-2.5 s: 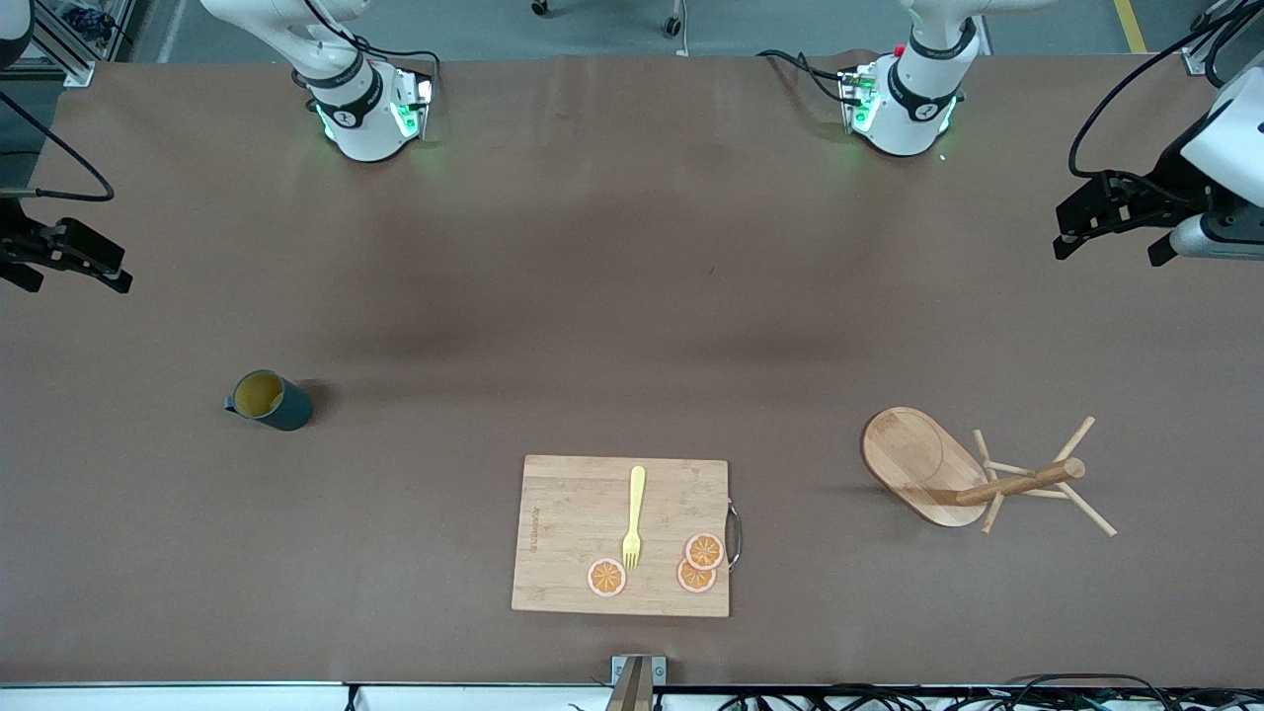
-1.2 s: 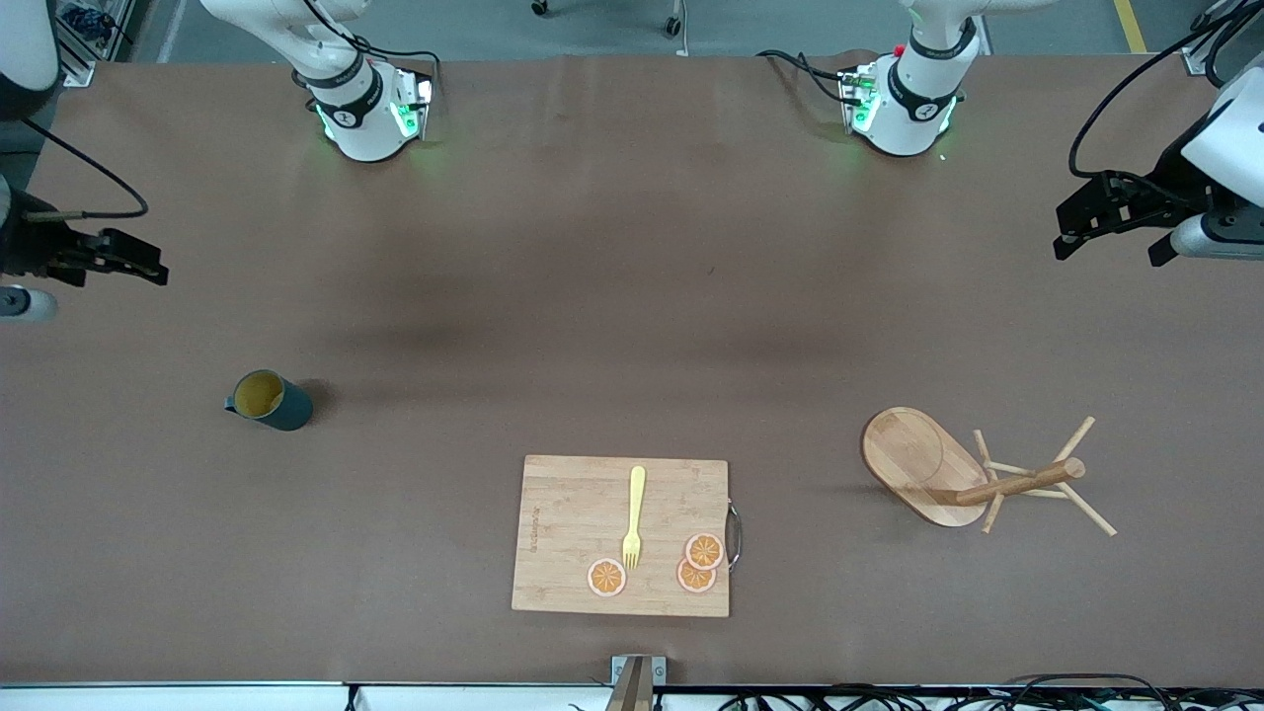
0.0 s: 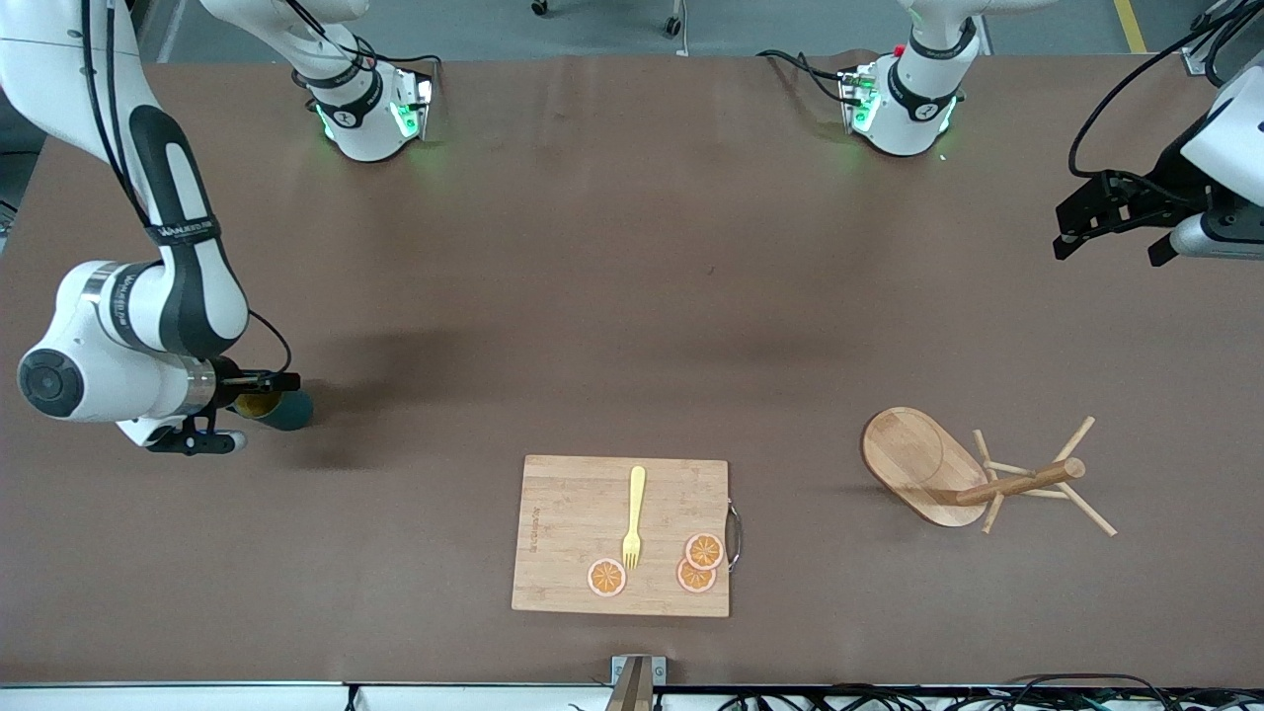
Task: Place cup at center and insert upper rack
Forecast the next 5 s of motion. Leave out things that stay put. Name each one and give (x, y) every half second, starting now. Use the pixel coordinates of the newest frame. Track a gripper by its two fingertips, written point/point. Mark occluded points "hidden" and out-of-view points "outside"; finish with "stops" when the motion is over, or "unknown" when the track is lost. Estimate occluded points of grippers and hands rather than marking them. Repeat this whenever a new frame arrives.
dark teal cup: (271, 401) (272, 400) (274, 399) (285, 397) (322, 409) hidden hidden (650, 314) (661, 313) stops
robot's left gripper: (1060, 253)/(1147, 259) (1060, 253)/(1147, 259) (1060, 253)/(1147, 259) (1060, 253)/(1147, 259) (1060, 253)/(1147, 259) (1059, 253)/(1146, 259) (1061, 255)/(1149, 262) (1065, 260)/(1154, 266) (1043, 266)/(1131, 275) (976, 262)/(1062, 271) (928, 251)/(1011, 259)
robot's right gripper: (240, 380)/(293, 380) (260, 390)/(312, 393) (274, 391)/(311, 393) (295, 392)/(298, 392) (342, 401)/(344, 401) (506, 372)/(509, 372) (612, 327)/(615, 327) (660, 302)/(663, 302) (678, 305)/(681, 305) (688, 301)/(695, 302) (677, 295)/(722, 304)

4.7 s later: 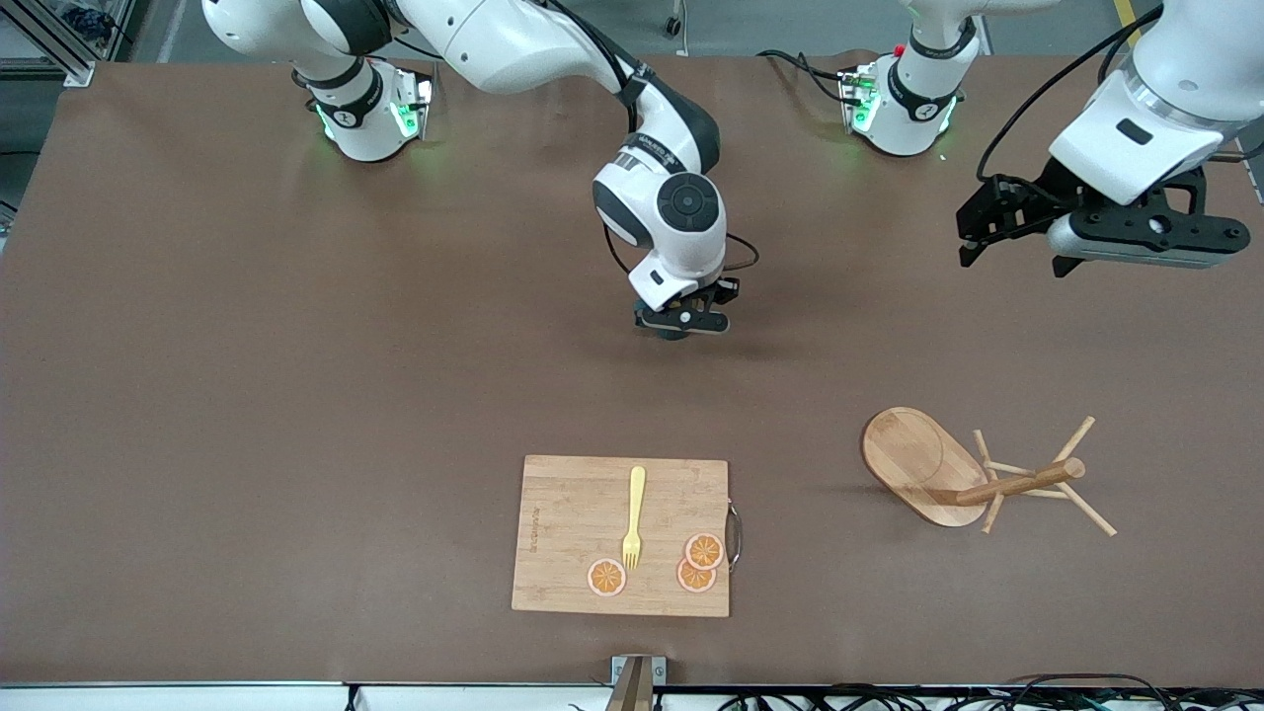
robot's left gripper: (966, 260)/(1052, 270) (901, 245)/(983, 251) (807, 213)/(887, 217) (649, 175)/(723, 174) (567, 191)/(630, 178) (546, 223)/(598, 205) (557, 255)/(604, 240) (584, 274)/(630, 258) (590, 291)/(637, 276) (598, 307)/(639, 295) (603, 321)/(644, 308)
robot's right gripper: (685, 301)/(704, 304) (647, 299)/(702, 314) (392, 342)/(460, 365) (174, 358)/(253, 372) (37, 335)/(118, 347) (13, 318)/(93, 325) (4, 318)/(84, 326) (6, 317)/(87, 326) (35, 292)/(112, 300) stops

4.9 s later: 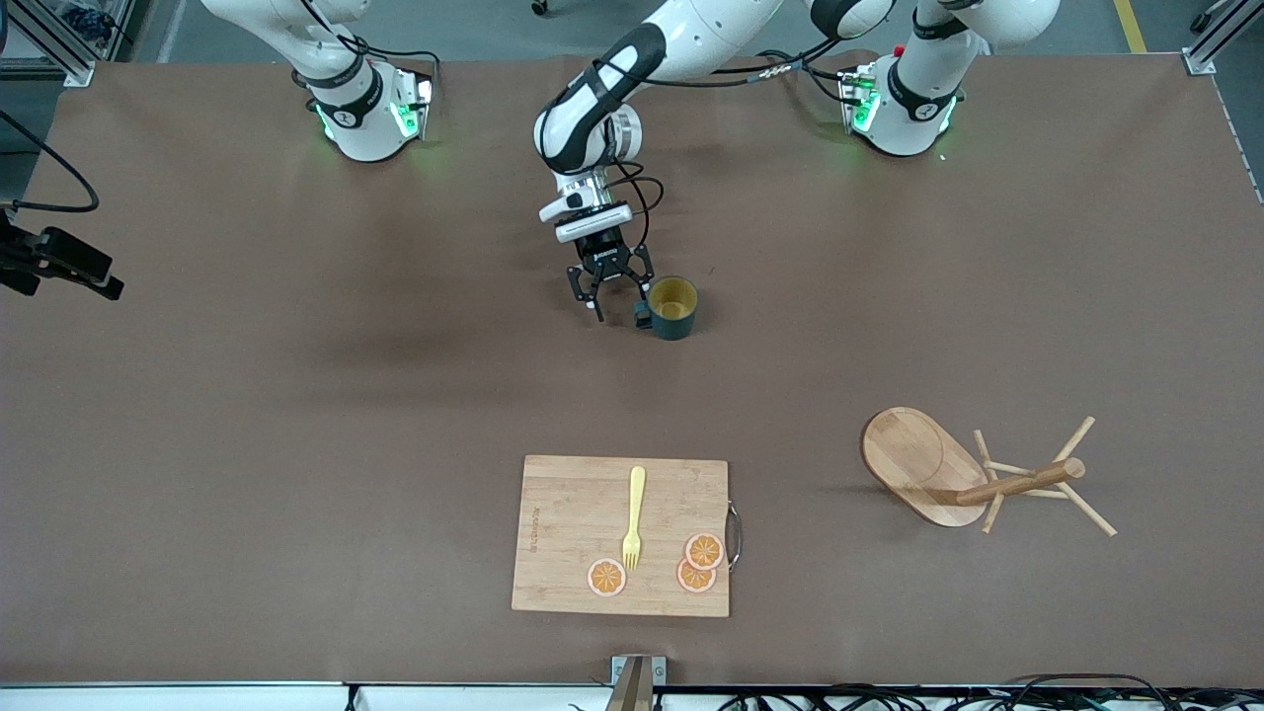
dark teal cup: (670, 308) (670, 308) (662, 309) (653, 313) (640, 308) (643, 297) (690, 328) (763, 389) (828, 416) (890, 430) (937, 441)
robot's left gripper: (603, 319)/(644, 306) (602, 330)/(641, 318) (612, 331)/(634, 324) (620, 331)/(623, 330) (607, 327)/(610, 327) (591, 309)/(593, 307) (637, 360)/(639, 358) (747, 437)/(747, 434) (846, 480)/(845, 477) (921, 489)/(920, 485) (948, 492)/(947, 489)

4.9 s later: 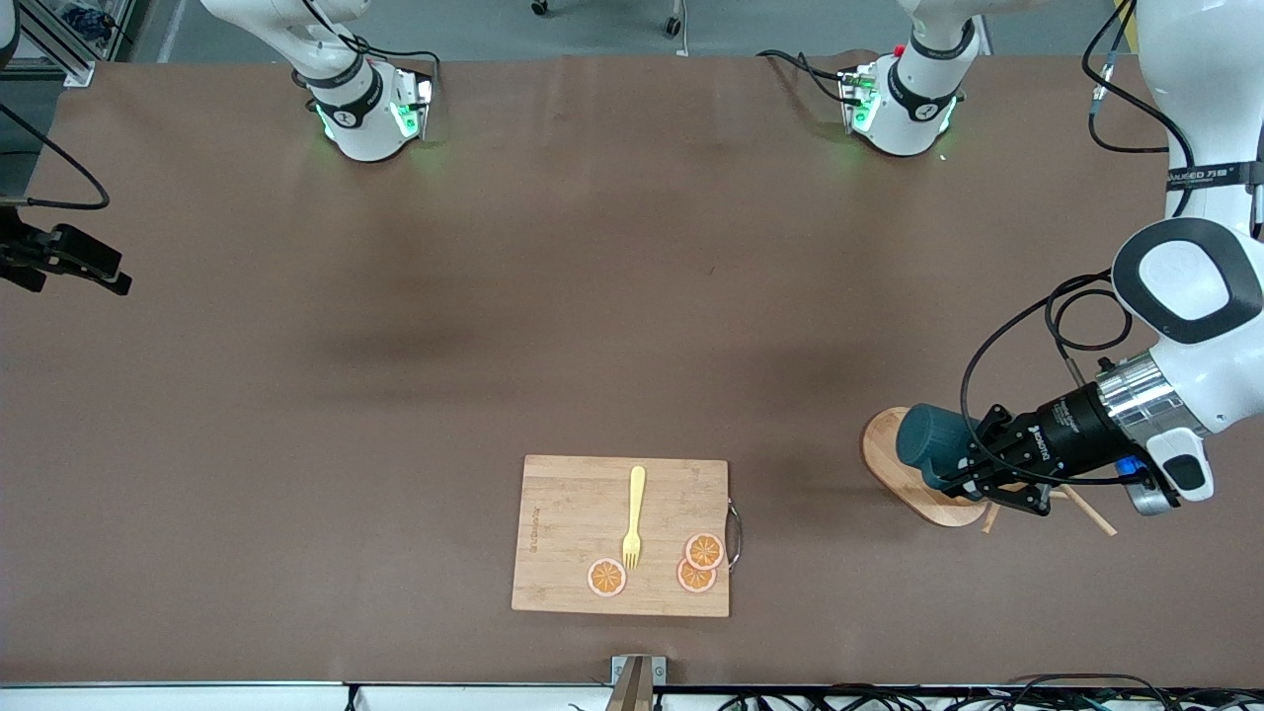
dark teal cup: (936, 440) (945, 447) (962, 453) (982, 459) (983, 463) (984, 467) stops
robot's left gripper: (946, 492)/(945, 489) (955, 496)/(953, 492) (975, 502)/(973, 499) (999, 507)/(997, 504) (1025, 527)/(1008, 491) (1088, 519)/(1057, 455) (1072, 421)/(1077, 369) (1050, 379)/(1104, 355) (1078, 335)/(1153, 336) (1096, 289)/(1175, 292) (1091, 286)/(1170, 289)

